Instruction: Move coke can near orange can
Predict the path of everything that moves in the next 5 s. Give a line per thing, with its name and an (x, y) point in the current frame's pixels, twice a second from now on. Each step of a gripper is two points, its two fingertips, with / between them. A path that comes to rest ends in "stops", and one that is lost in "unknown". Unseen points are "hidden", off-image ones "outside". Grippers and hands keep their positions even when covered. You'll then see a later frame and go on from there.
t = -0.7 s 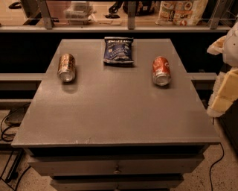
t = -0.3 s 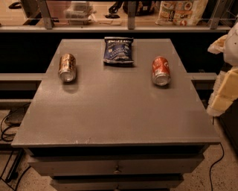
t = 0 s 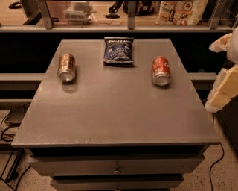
red coke can: (161, 71) (161, 71) (161, 71) (161, 71) (161, 71) (161, 71) (161, 71) (161, 71) (161, 71) (155, 70) (149, 62)
robot gripper: (209, 109)/(211, 48) (201, 97)/(216, 44) (190, 93)/(209, 45) (173, 89)/(195, 47) (160, 85)/(186, 47) (155, 82)/(182, 47) (150, 81)/(179, 52) (145, 80)/(175, 59) (140, 82)/(170, 63) (143, 78)/(159, 66) (143, 72)/(154, 60)

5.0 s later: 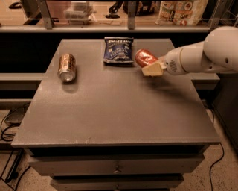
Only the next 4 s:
red coke can: (149, 62) (148, 52) (141, 47) (125, 43) (101, 45) (84, 51) (88, 61) (96, 71) (92, 80)
robot gripper: (143, 72)/(154, 60) (143, 62)/(154, 50) (137, 57)/(148, 44) (120, 55)/(132, 41) (98, 58)/(109, 43) (82, 63)/(92, 48) (79, 69)/(97, 52) (81, 74)/(107, 54) (83, 74)/(110, 53)

